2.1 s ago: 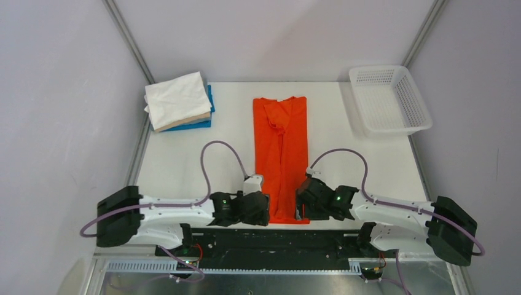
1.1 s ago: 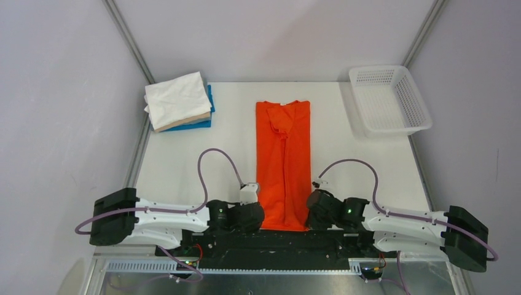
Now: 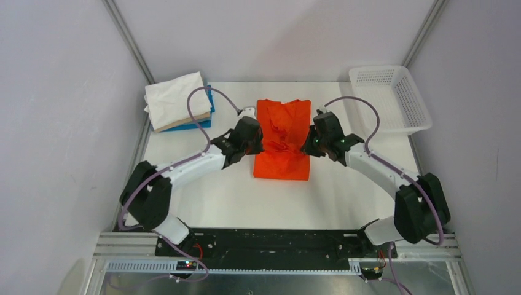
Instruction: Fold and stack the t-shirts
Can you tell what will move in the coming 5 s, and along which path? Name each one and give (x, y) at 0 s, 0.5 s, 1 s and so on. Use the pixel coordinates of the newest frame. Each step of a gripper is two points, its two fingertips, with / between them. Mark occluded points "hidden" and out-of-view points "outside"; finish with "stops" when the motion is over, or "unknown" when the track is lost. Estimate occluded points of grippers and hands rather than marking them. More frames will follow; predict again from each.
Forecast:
orange t-shirt: (282, 139) (283, 137) (283, 136) (283, 136) (283, 136) (282, 138) (276, 153) (267, 174) (264, 163) (261, 154) (263, 151)
robot's left gripper: (261, 145)/(261, 145) (263, 136)/(263, 136) (254, 136)/(273, 134) (243, 167)/(262, 163) (257, 166)/(260, 165) (261, 166)/(261, 166) (255, 191)/(255, 191) (252, 194)/(252, 194) (237, 168)/(237, 168) (233, 147)/(233, 147) (239, 136)/(239, 136)
robot's right gripper: (302, 150)/(302, 150) (303, 140)/(303, 140) (296, 131)/(315, 137) (297, 166)/(317, 172) (298, 170)/(314, 177) (304, 174)/(305, 174) (301, 193)/(301, 193) (298, 202)/(298, 202) (290, 166)/(290, 166) (287, 142)/(287, 142) (288, 132)/(288, 132)

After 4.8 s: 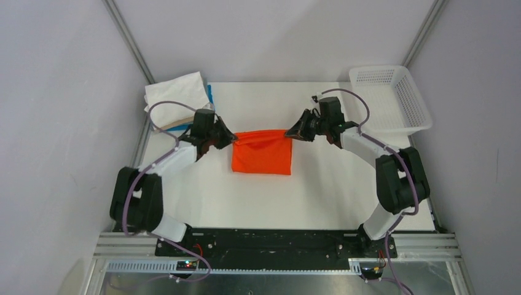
orange t-shirt: (262, 152) (264, 148) (265, 147) (264, 147) (264, 141) (264, 142) (266, 145) (260, 156) (257, 160) (256, 160) (259, 155)
robot's left gripper: (236, 138)/(236, 138) (238, 135)/(246, 129) (242, 121)/(258, 113) (251, 136)/(267, 129) (246, 130)/(262, 120) (236, 126)/(253, 117) (247, 158)/(265, 151) (243, 172)/(260, 166) (216, 166)/(234, 156) (222, 165)/(238, 158) (239, 151)/(239, 151)
robot's right gripper: (286, 134)/(286, 134) (288, 128)/(292, 131) (276, 118)/(292, 127) (274, 123)/(287, 133) (272, 122)/(286, 131) (276, 119)/(291, 128) (268, 143)/(281, 153) (283, 150)/(296, 161) (314, 141)/(329, 149) (327, 154)/(344, 165) (332, 154)/(349, 165)

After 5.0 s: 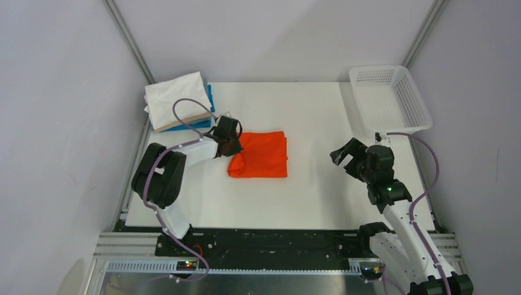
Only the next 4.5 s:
orange t-shirt: (259, 155) (236, 127) (207, 109) (202, 88) (197, 78) (185, 86) (175, 96) (172, 99) stops
robot's left gripper: (238, 150)/(238, 150) (220, 112)/(220, 112) (196, 90)/(196, 90) (188, 70)/(188, 70) (183, 60)/(183, 60) (171, 73)/(171, 73) (153, 93)/(154, 92) (143, 106)/(163, 95) (187, 133)/(210, 125) (199, 173)/(219, 168)
robot's right gripper: (332, 153)/(350, 165) (336, 154)/(355, 166) (338, 154)/(357, 165) (340, 154)/(359, 165) (341, 155)/(360, 167) (340, 154)/(360, 166) (340, 155)/(359, 166) (340, 154)/(360, 166) (342, 162)/(361, 173) (342, 171)/(361, 182)

